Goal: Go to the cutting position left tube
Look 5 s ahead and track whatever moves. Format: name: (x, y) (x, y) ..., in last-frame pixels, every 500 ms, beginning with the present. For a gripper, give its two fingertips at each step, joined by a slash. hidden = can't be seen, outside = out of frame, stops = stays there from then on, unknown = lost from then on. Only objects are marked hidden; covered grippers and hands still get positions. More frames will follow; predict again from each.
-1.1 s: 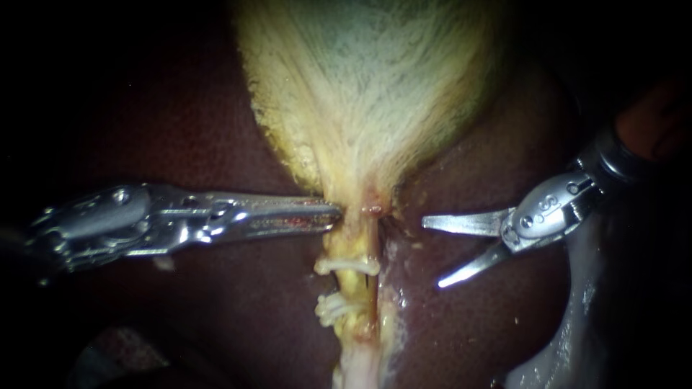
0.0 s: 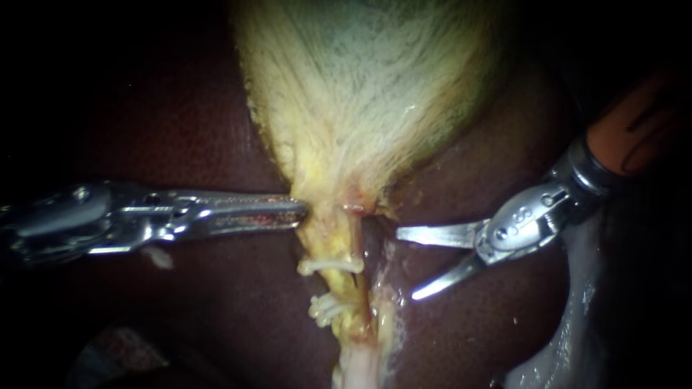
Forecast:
yellowish tube with white clips: (343, 293) (334, 288) (328, 286) (326, 287) (324, 290) (323, 294) stops
left gripper: (309, 205)/(305, 220) (291, 196)/(288, 211) (279, 191)/(276, 206) (274, 195)/(271, 209) (271, 203)/(267, 217) (269, 212)/(265, 226) (269, 217)/(265, 231) (273, 218)/(269, 232) (277, 218)/(273, 232) (280, 218)/(276, 232) (282, 211)/(277, 225)
right gripper: (398, 232)/(413, 296) (352, 250)/(357, 310) (336, 263)/(338, 322) (322, 275)/(327, 332) (317, 278)/(323, 334) (323, 274)/(329, 329) (319, 271)/(325, 326) (304, 274)/(310, 328) (288, 281)/(293, 333) (279, 283)/(282, 334) (274, 289)/(286, 339)

